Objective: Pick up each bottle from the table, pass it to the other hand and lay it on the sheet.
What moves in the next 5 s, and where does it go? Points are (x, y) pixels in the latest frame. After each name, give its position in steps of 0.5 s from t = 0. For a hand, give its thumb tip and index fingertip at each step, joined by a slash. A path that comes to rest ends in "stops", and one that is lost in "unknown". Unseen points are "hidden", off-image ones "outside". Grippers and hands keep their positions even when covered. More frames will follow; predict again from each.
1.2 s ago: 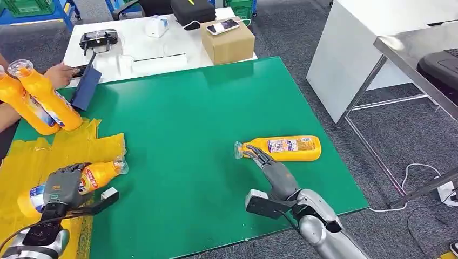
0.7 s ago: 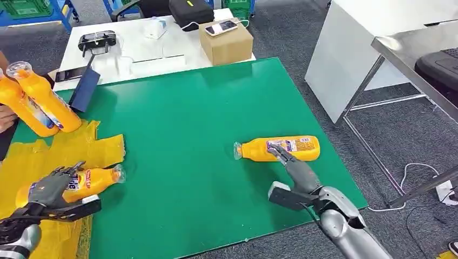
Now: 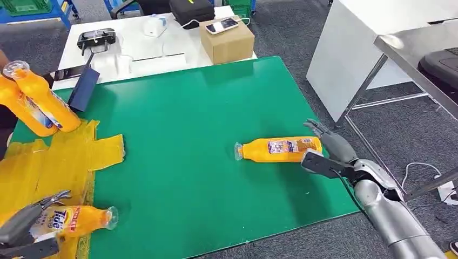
orange detergent bottle: (57, 222) (56, 220) (56, 219) (23, 171) (4, 125) (9, 112) (13, 109) stops
orange detergent bottle: (281, 149) (281, 149) (281, 149) (293, 156) (285, 152) (246, 141) (200, 135) (169, 139) (162, 144) (158, 148) (156, 152)
left robot hand: (52, 235)/(70, 192) (71, 218)/(86, 180) (90, 201)/(102, 167) (102, 175)/(120, 142) (85, 161)/(111, 128) (87, 171)/(111, 137) (116, 185)/(133, 151) (143, 182)/(151, 155) (138, 178)/(144, 154) (137, 179)/(134, 152) (138, 179)/(129, 150)
right robot hand: (306, 159)/(304, 124) (300, 164)/(298, 128) (293, 168)/(291, 132) (312, 175)/(303, 143) (305, 173)/(298, 144) (261, 169)/(263, 134) (214, 169)/(220, 127) (190, 174)/(192, 131) (186, 178)/(186, 136) (182, 181)/(181, 138) (180, 185)/(178, 141)
human hand on the left: outside outside (37, 195)/(22, 220) outside (14, 135)/(19, 142) outside outside outside outside outside outside

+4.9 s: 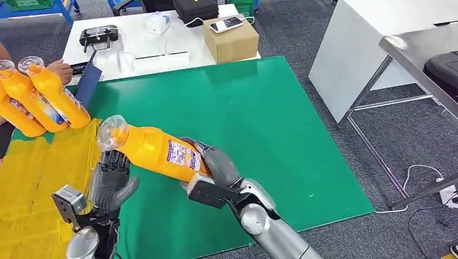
orange detergent bottle: (157, 152) (153, 155) (148, 158) (134, 168) (127, 173) (127, 174) (131, 170) (107, 176) (87, 180) (83, 177) (80, 175)
left robot hand: (137, 179)/(127, 151) (142, 180)/(137, 144) (148, 180)/(147, 137) (155, 186)/(153, 145) (159, 191)/(156, 151) (159, 192)/(158, 155) (158, 186)/(151, 158) (120, 191)/(116, 162) (94, 196)/(92, 161) (92, 194)/(86, 156) (92, 192)/(82, 153)
right robot hand: (181, 184)/(179, 140) (176, 187)/(174, 145) (171, 191)/(169, 151) (159, 198)/(159, 157) (153, 202)/(154, 162) (153, 203)/(154, 164) (160, 212)/(156, 166) (178, 209)/(174, 156) (188, 202)/(188, 148) (190, 199)/(192, 146) (192, 197)/(194, 145)

